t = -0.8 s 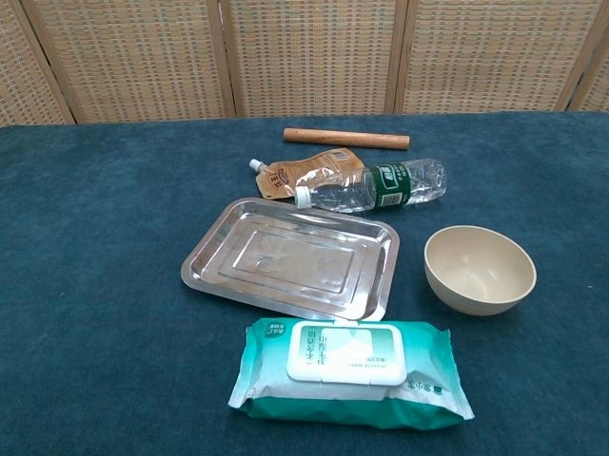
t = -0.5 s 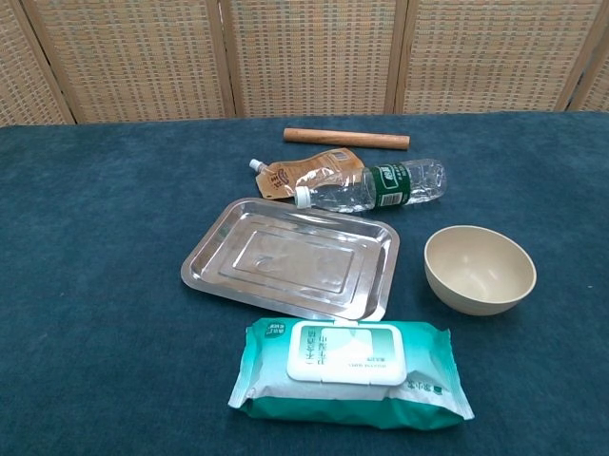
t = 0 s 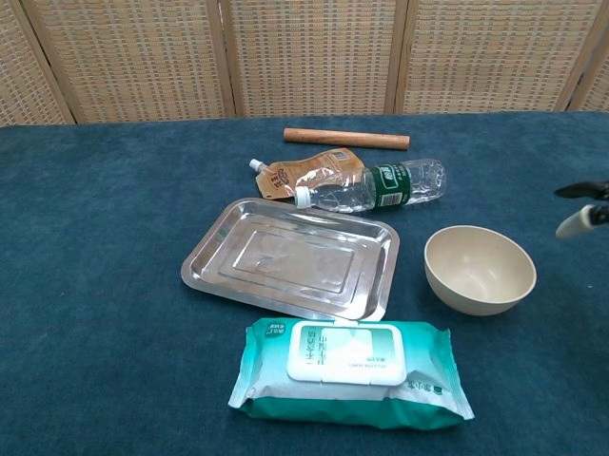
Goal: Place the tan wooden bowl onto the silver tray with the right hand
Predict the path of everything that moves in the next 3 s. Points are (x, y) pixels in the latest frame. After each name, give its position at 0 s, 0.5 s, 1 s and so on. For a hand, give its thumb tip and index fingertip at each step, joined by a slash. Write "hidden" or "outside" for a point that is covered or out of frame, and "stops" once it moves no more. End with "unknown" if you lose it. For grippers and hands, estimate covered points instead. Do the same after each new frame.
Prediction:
tan wooden bowl: (480, 270) (485, 271) (485, 246) (369, 217) (317, 224) (295, 236) (297, 237)
robot hand: (607, 309)/(559, 234) (563, 326)/(532, 285) (527, 295)/(522, 280) (412, 251)/(409, 244) (369, 247)/(321, 208) (391, 238)/(303, 157) (542, 184)/(475, 67)

